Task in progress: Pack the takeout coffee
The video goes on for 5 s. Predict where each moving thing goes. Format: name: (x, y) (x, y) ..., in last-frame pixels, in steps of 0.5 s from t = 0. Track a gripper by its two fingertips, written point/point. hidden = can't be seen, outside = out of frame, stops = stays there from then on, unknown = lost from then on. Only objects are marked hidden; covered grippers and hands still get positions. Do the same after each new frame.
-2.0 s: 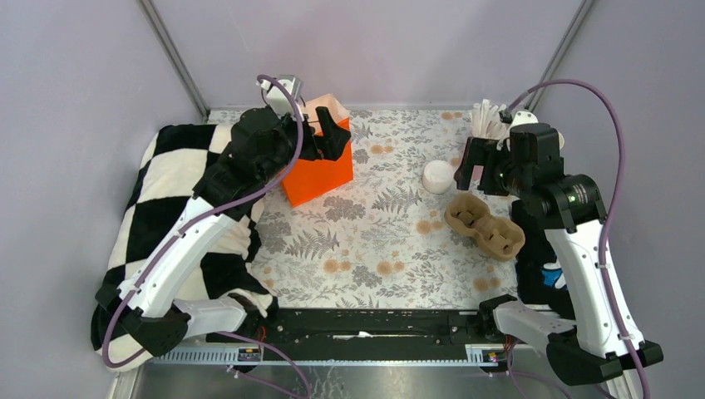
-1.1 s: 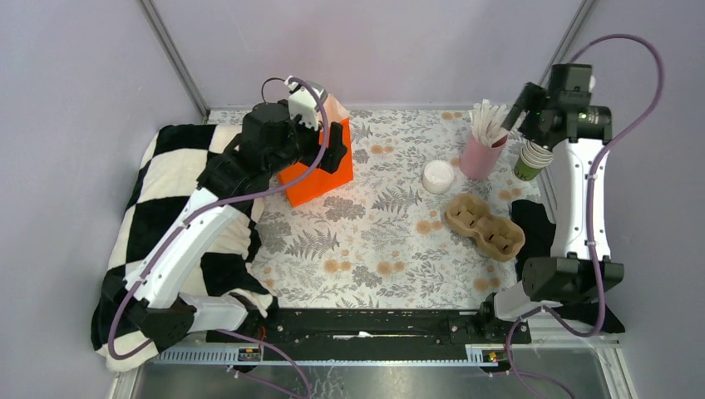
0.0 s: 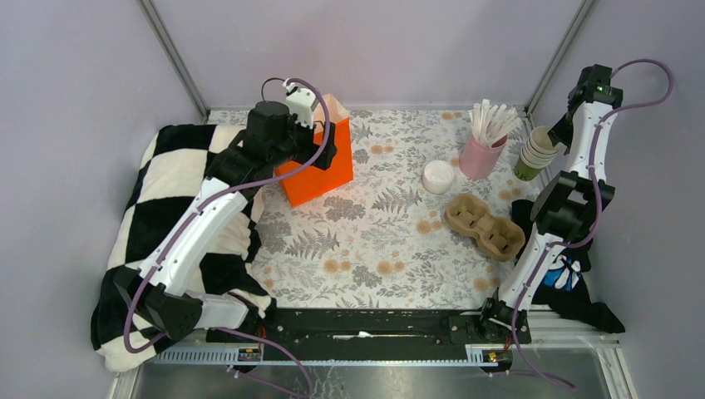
green paper cup: (540, 147) (539, 146) (538, 143) (543, 118) (489, 121) (389, 178) (398, 167) (399, 173) (394, 186) (389, 194) (389, 194)
robot's left gripper: (303, 137)/(335, 149) (303, 136)/(335, 147) (302, 135)/(334, 147) (303, 135)/(335, 147) (304, 137)/(337, 149) (290, 130)/(327, 139) (294, 125)/(330, 134) (302, 125)/(337, 136) stops
robot's right gripper: (557, 146)/(567, 153) (557, 146)/(560, 149) (558, 146)/(558, 146) (572, 129)/(572, 129) (466, 77)/(466, 77) (404, 167)/(404, 167) (418, 160)/(418, 160) (414, 165)/(414, 165) (410, 180)/(410, 180) (402, 167)/(415, 166) (425, 165)/(435, 164)

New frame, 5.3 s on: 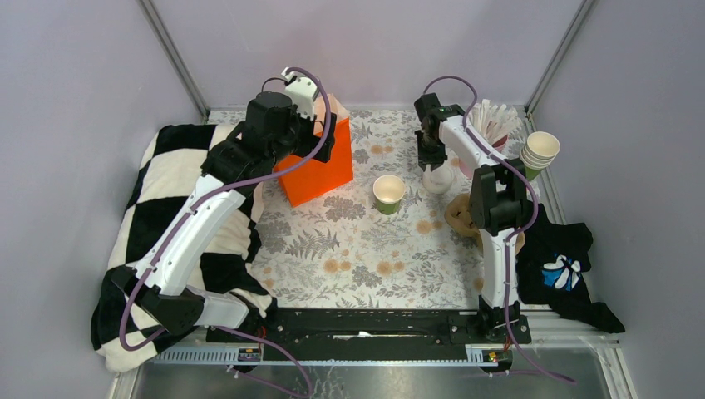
white cup lid: (438, 174) (438, 174) (438, 174) (439, 174) (441, 173) (434, 168) (402, 152) (379, 139) stops
robot's left gripper: (298, 128)/(333, 140) (298, 128)/(333, 140) (298, 127)/(333, 140) (298, 127)/(333, 140) (300, 128)/(334, 141) (300, 128)/(335, 141) (314, 145)/(347, 156) (332, 132)/(355, 120) (357, 149)/(371, 127) (367, 153)/(380, 131) (366, 151)/(379, 130)
robot's right gripper: (425, 170)/(431, 169) (424, 171)/(429, 171) (425, 173)/(427, 173) (426, 174)/(426, 174) (428, 173)/(428, 173) (431, 169)/(431, 169) (403, 138)/(403, 138) (386, 122)/(386, 122) (390, 124)/(390, 124) (390, 124)/(390, 124) (386, 130)/(386, 130)

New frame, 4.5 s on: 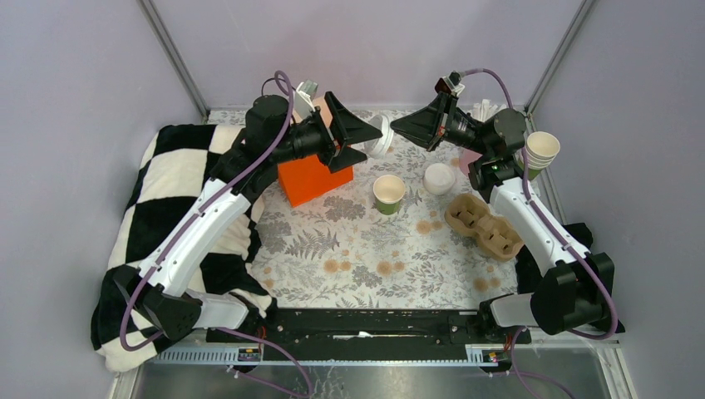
white cup lid: (379, 136) (377, 141) (379, 145) (376, 148) (376, 149) (376, 149) (377, 149) (377, 148) (381, 146) (384, 165) (386, 183)
robot's left gripper: (367, 153)/(380, 131) (366, 151)/(379, 130) (364, 153)/(378, 132) (363, 153)/(378, 132) (364, 154)/(379, 132) (365, 155)/(379, 133) (367, 156)/(382, 135) (368, 156)/(382, 137) (364, 153)/(381, 137) (372, 160)/(399, 158) (372, 173)/(397, 180)
robot's right gripper: (390, 124)/(390, 124) (386, 130)/(386, 130) (386, 134)/(386, 134) (385, 138)/(385, 138) (385, 138)/(385, 138) (385, 137)/(385, 137) (385, 138)/(385, 138) (385, 138)/(385, 138) (392, 132)/(395, 150) (445, 179)/(475, 188) (447, 196)/(477, 204)

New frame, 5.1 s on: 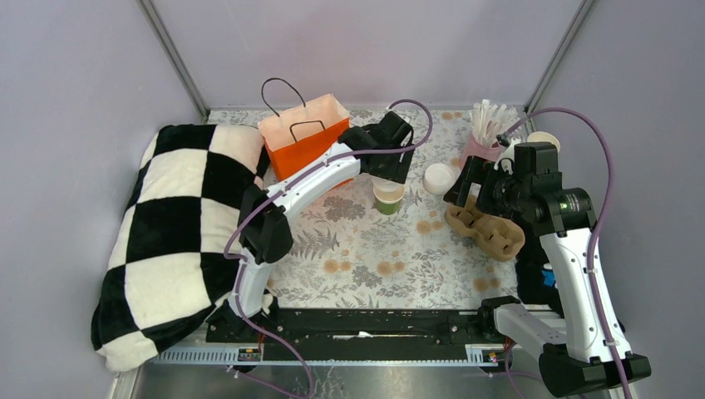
robot's left gripper: (374, 172)/(400, 179) (376, 177)/(401, 185) (376, 180)/(401, 189) (376, 180)/(401, 190) (377, 178)/(404, 188) (368, 172)/(399, 181) (364, 186)/(382, 180) (364, 197)/(375, 188) stops
robot's right gripper: (446, 197)/(475, 205) (445, 196)/(475, 203) (445, 197)/(474, 205) (444, 198)/(474, 206) (444, 198)/(473, 205) (431, 197)/(457, 206) (402, 181)/(417, 192) (392, 172)/(407, 181) (393, 177)/(403, 183) stops

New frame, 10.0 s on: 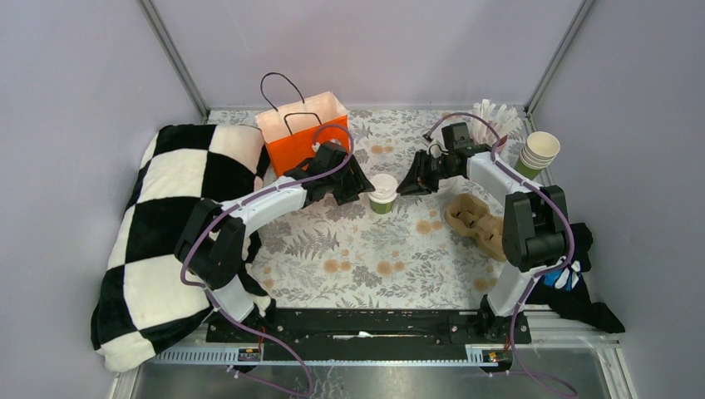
robot's left gripper: (359, 197)/(373, 189) (359, 198)/(373, 189) (359, 198)/(373, 190) (359, 198)/(373, 190) (359, 198)/(373, 190) (359, 198)/(373, 190) (358, 199)/(372, 191) (352, 192)/(373, 185) (359, 190)/(385, 185) (345, 201)/(372, 194) (345, 205)/(372, 197)
robot's right gripper: (397, 191)/(400, 193) (397, 193)/(399, 194) (399, 181)/(405, 184) (397, 181)/(403, 184) (394, 176)/(401, 180) (391, 178)/(398, 181) (393, 179)/(400, 182) (393, 173)/(405, 178) (381, 173)/(395, 183) (372, 187)/(385, 202) (374, 157)/(392, 165)

